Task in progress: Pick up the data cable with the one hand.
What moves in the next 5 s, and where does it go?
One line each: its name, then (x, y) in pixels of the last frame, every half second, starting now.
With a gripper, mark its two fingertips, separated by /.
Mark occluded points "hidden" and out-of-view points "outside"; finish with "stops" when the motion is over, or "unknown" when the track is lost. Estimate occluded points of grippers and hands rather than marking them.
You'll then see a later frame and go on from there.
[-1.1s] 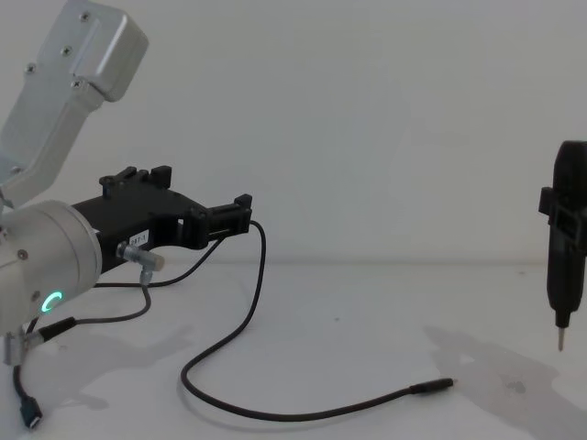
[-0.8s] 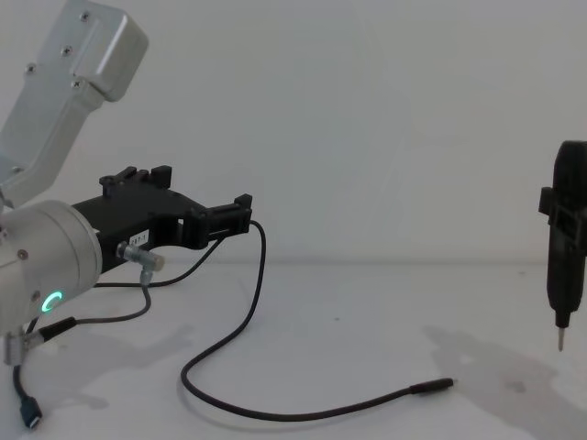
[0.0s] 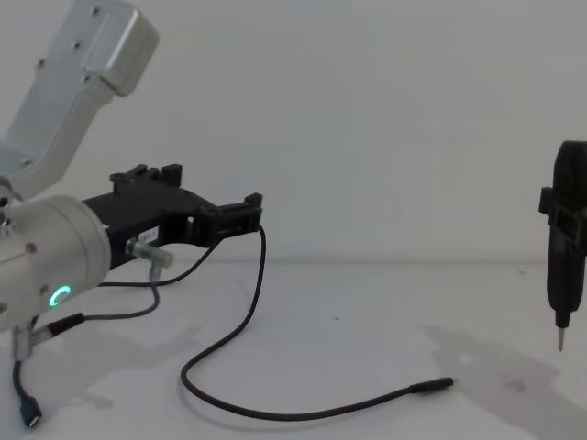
left gripper: (257, 210)/(174, 179) (305, 219)/(228, 182) (349, 254)/(283, 205) (360, 310)/(306, 252) (362, 348)/(310, 290) (364, 374)/(312, 315) (366, 399)/(313, 338) (370, 416)/(316, 353) (372, 420)/(319, 357) (365, 415)/(325, 365) (351, 401)/(335, 377)

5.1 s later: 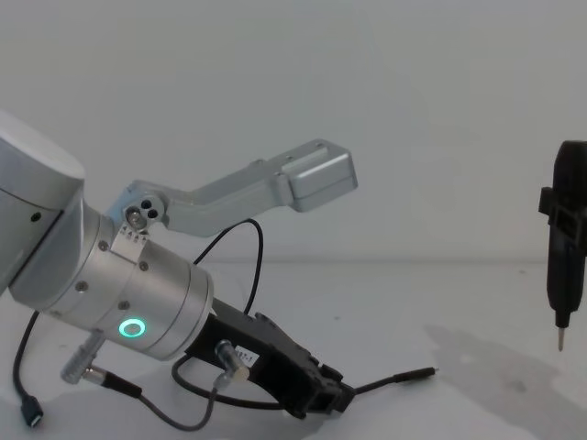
black data cable: (214, 333) (211, 331) (214, 324) (220, 294) (225, 273) (226, 262) stops
black test pen: (568, 235) (568, 235) (567, 216) (559, 135) (548, 84) (535, 38) (513, 29) (502, 32) (494, 36) stops
left gripper: (349, 398)/(337, 379) (343, 392)/(338, 384) (349, 374)/(344, 366) (364, 292)/(360, 285) (370, 243)/(366, 235) (373, 222)/(368, 215) (374, 217)/(369, 209) stops
right gripper: (555, 213)/(544, 200) (555, 213)/(544, 200) (554, 194)/(543, 182) (548, 108)/(537, 99) (539, 51)/(527, 44) (529, 8)/(516, 7) (509, 0)/(497, 0) (496, 2)/(484, 0) (485, 4)/(472, 0) stops

